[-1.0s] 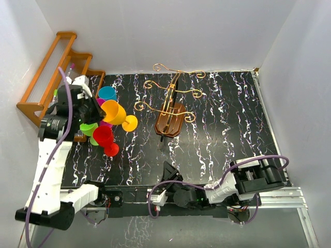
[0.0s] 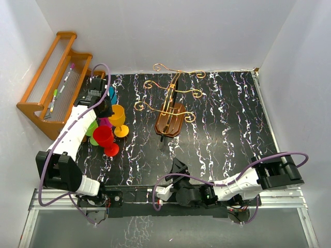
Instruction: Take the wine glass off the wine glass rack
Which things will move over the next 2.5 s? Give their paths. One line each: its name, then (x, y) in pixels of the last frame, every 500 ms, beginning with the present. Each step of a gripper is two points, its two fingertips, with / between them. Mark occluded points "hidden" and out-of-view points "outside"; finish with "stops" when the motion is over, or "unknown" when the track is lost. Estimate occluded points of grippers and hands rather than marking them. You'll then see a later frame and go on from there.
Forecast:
robot's left gripper: (108, 115)/(108, 115) (106, 117)/(109, 116) (98, 108)/(103, 107) (89, 119)/(93, 118) (92, 122)/(96, 121) (96, 126)/(99, 125)
robot's right gripper: (175, 167)/(174, 159) (175, 167)/(174, 159) (164, 165)/(164, 156) (140, 94)/(148, 85) (233, 68)/(246, 72) (221, 93)/(234, 102)

